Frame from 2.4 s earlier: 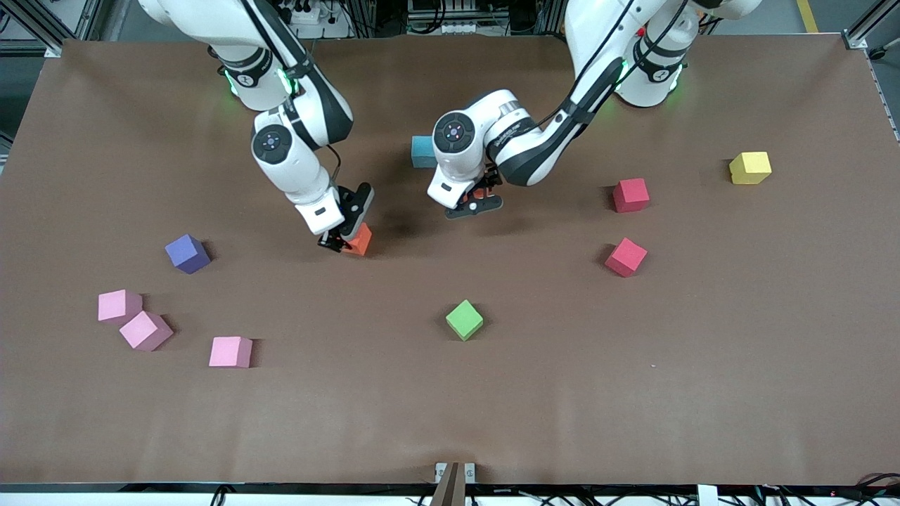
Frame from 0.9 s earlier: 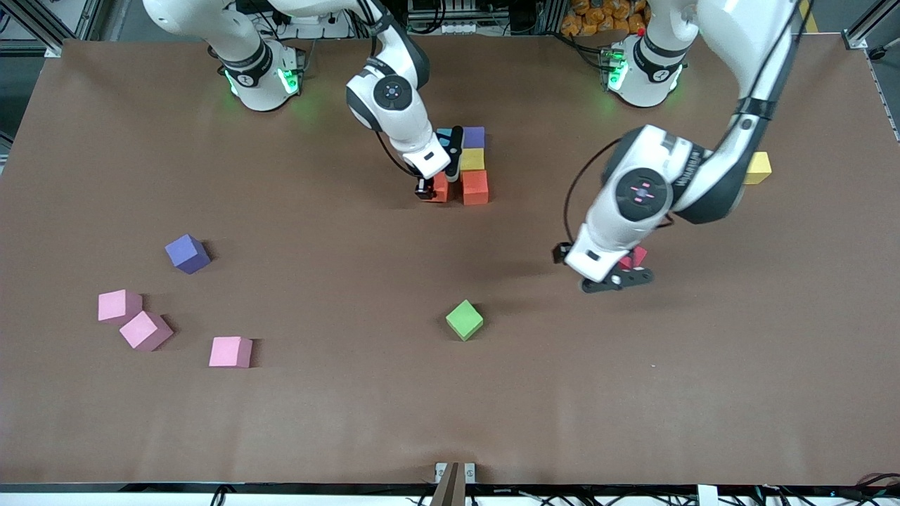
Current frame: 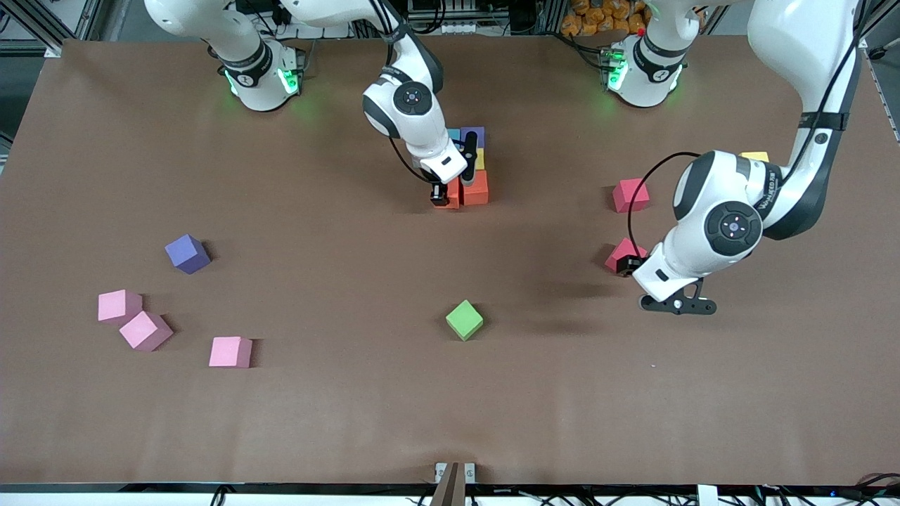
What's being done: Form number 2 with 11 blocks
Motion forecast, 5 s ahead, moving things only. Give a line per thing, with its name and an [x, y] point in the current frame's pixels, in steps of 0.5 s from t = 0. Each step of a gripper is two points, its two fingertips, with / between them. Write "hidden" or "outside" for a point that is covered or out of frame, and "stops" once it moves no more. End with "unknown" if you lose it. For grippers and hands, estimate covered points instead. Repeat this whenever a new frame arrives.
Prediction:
red block: [626, 257] [626, 257] [626, 257] hidden hidden hidden hidden hidden hidden [468, 214] [442, 202]
robot's left gripper: [628, 274]/[671, 277] [626, 275]/[667, 283] [622, 262]/[659, 278] [607, 255]/[641, 272] [609, 252]/[643, 270] [615, 251]/[648, 267] [616, 254]/[638, 263] [569, 255]/[592, 260] [490, 224]/[513, 222] [445, 203]/[463, 190] [416, 196]/[425, 177]
robot's right gripper: [445, 203]/[447, 185] [448, 200]/[450, 182] [451, 199]/[454, 181] [450, 203]/[455, 178] [444, 205]/[450, 174] [397, 223]/[410, 189] [280, 285]/[310, 253] [203, 314]/[232, 282] [170, 292]/[200, 267] [169, 279]/[199, 258] [169, 265]/[199, 247]

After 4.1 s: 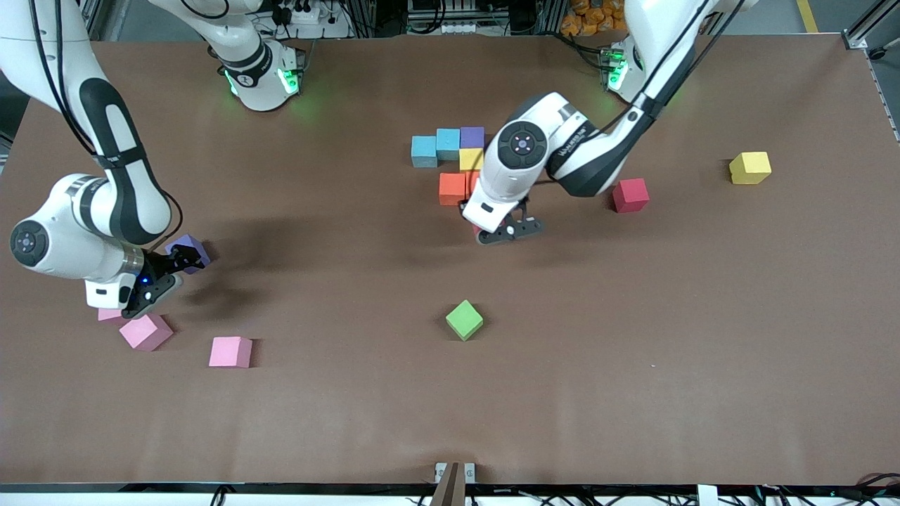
red block: [488, 224] [462, 211] [435, 199] [413, 188] [417, 190] [423, 188] stops
purple block: [187, 253] [188, 252] [189, 250] [191, 247] [191, 246] [191, 246] [197, 253] [234, 261] [282, 264] [307, 263] [330, 264]
robot's left gripper: [476, 218]/[498, 213] [434, 199]/[449, 184] [415, 196]/[421, 176] [412, 199]/[413, 179] [418, 202]/[417, 182] [423, 200]/[423, 180] stops
robot's right gripper: [170, 289]/[200, 266] [167, 275]/[197, 255] [168, 264]/[199, 247] [176, 247]/[205, 231] [174, 249]/[202, 233] [179, 250]/[196, 240] [180, 256]/[197, 245] [219, 267]/[237, 254] [271, 267]/[291, 258] [297, 264]/[318, 258] [319, 265]/[339, 260]

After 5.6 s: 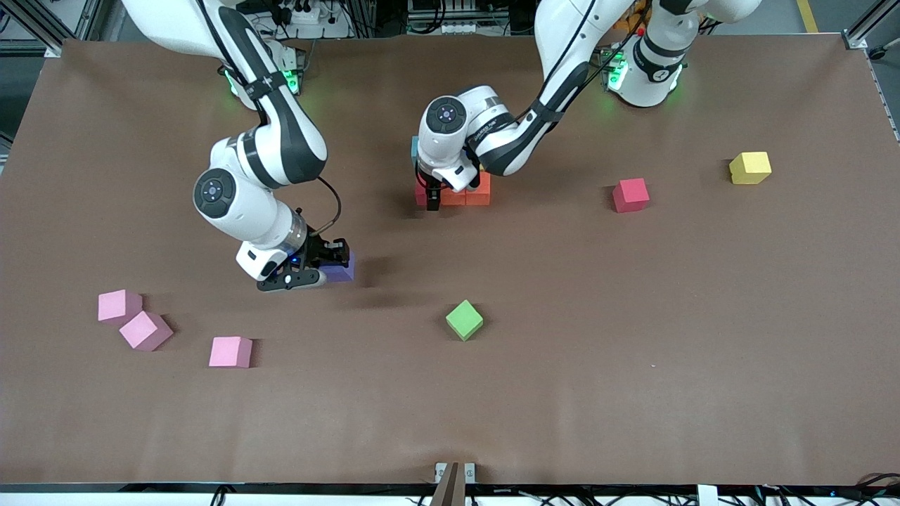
purple block: [339, 266] [366, 261] [387, 256] [405, 247] [420, 233] [425, 225] [426, 221] [428, 218] stops
robot's left gripper: [430, 204]/[429, 172] [428, 208]/[428, 175] [431, 211]/[431, 177] [465, 234]/[471, 198] [504, 263]/[521, 230] [512, 269]/[542, 246] [516, 271]/[555, 256] [515, 270]/[560, 269] [489, 308]/[532, 319] [454, 313]/[495, 329] [448, 320]/[486, 339]
robot's right gripper: [325, 267]/[345, 264] [353, 259]/[373, 257] [371, 256]/[391, 255] [395, 245]/[415, 244] [409, 229]/[428, 228] [414, 224]/[433, 222] [416, 222]/[435, 220] [417, 218]/[436, 216] [418, 215]/[437, 213] [416, 214]/[438, 212] [409, 212]/[443, 215]

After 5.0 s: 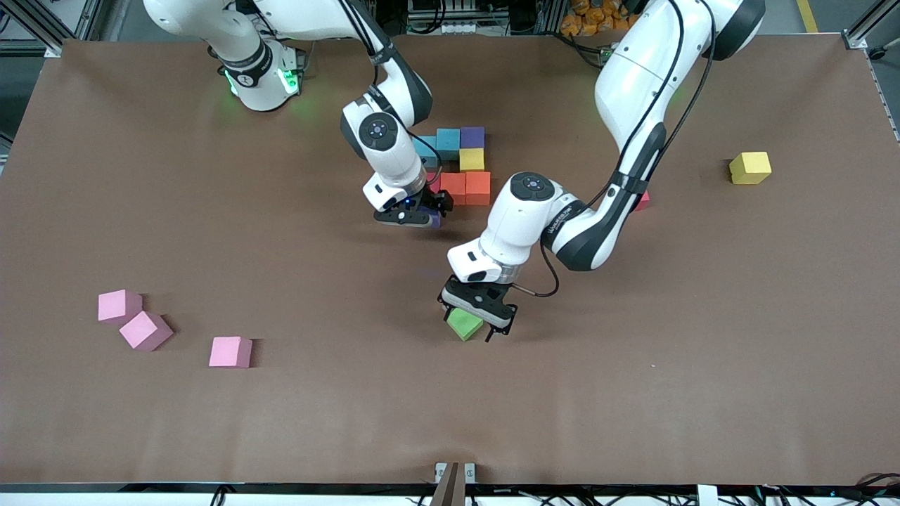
pink block: [231, 351] [231, 351] [231, 351] [231, 351] [231, 351] [232, 353] [230, 350] [229, 346] [230, 347] [231, 347] [250, 345]
green block: [464, 320] [464, 320] [464, 320] [464, 320] [464, 320] [461, 319] [458, 319] [455, 316] [455, 305] [479, 287] [497, 278]
robot's left gripper: [447, 320]/[485, 339] [451, 321]/[487, 342] [454, 314]/[489, 334] [453, 306]/[486, 326] [454, 304]/[486, 324] [455, 305]/[482, 322] [455, 307]/[473, 318] [452, 308]/[470, 320] [450, 293]/[469, 303] [471, 275]/[491, 284] [495, 264]/[513, 276]
robot's right gripper: [409, 212]/[443, 214] [388, 227]/[423, 230] [284, 284]/[321, 272] [213, 346]/[243, 312] [214, 376]/[228, 336] [224, 379]/[235, 340] [223, 376]/[235, 338] [222, 369]/[233, 330] [222, 366]/[234, 328] [226, 362]/[236, 333] [245, 355]/[254, 332]

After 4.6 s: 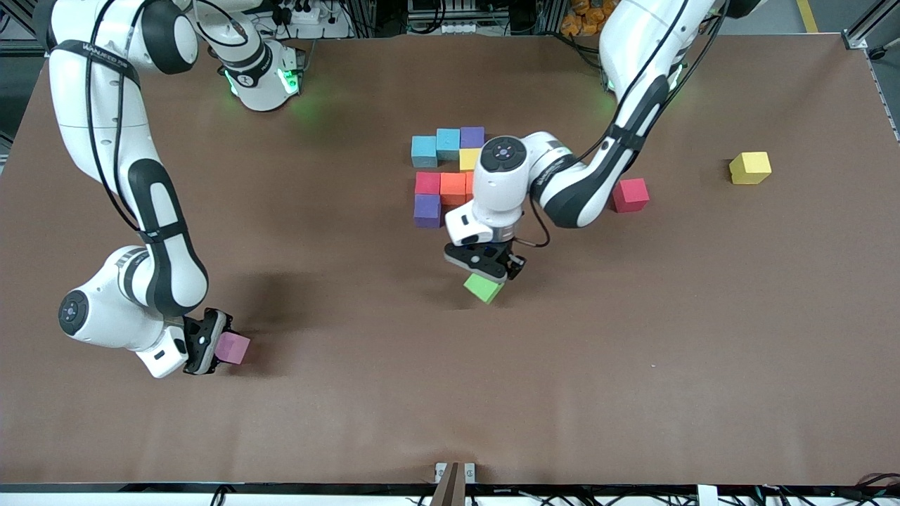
pink block: [231, 347] [256, 343] [299, 324] [342, 305] [379, 281] [411, 260] [418, 251] [422, 243] stops
green block: [484, 284] [501, 277] [532, 281] [564, 285] [604, 283] [612, 280] [615, 280] [618, 280] [618, 279] [617, 277] [611, 273]
robot's left gripper: [478, 272]/[498, 281] [497, 264]/[515, 276] [524, 268]/[544, 283] [560, 270]/[583, 286] [599, 267]/[625, 281] [606, 265]/[632, 279] [614, 265]/[639, 279] [614, 265]/[639, 279] [614, 264]/[639, 279] [614, 264]/[638, 278] [606, 258]/[629, 273]
robot's right gripper: [228, 361]/[236, 336] [251, 355]/[261, 331] [289, 345]/[302, 323] [333, 315]/[354, 300] [371, 284]/[395, 278] [401, 264]/[424, 261] [410, 254]/[432, 252] [414, 245]/[436, 244] stops

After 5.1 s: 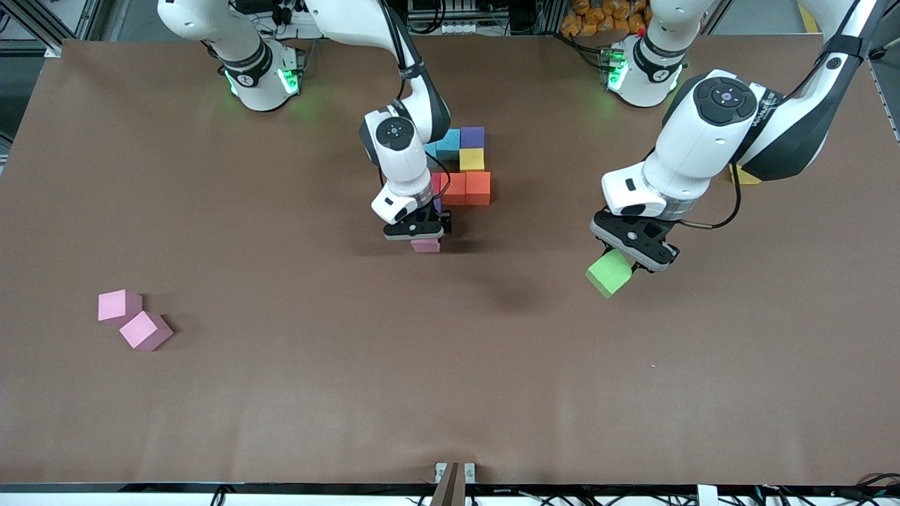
green block: [610, 273] [604, 269] [598, 268] [592, 267] [584, 265] [545, 259] [503, 253] [484, 257] [473, 253] [468, 252] [465, 249]
robot's left gripper: [606, 258]/[629, 273] [602, 256]/[624, 270] [592, 252]/[613, 267] [589, 250]/[609, 266] [589, 253]/[604, 272] [550, 248]/[561, 267] [509, 243]/[516, 263] [490, 247]/[495, 265] [478, 243]/[483, 261] [475, 243]/[479, 261] [471, 239]/[475, 257]
robot's right gripper: [416, 242]/[438, 240] [410, 240]/[440, 239] [408, 238]/[442, 242] [405, 241]/[440, 247] [362, 268]/[398, 268] [269, 304]/[305, 291] [179, 320]/[213, 298] [117, 330]/[153, 303] [122, 334]/[155, 306] [125, 342]/[158, 315] [125, 344]/[156, 317]

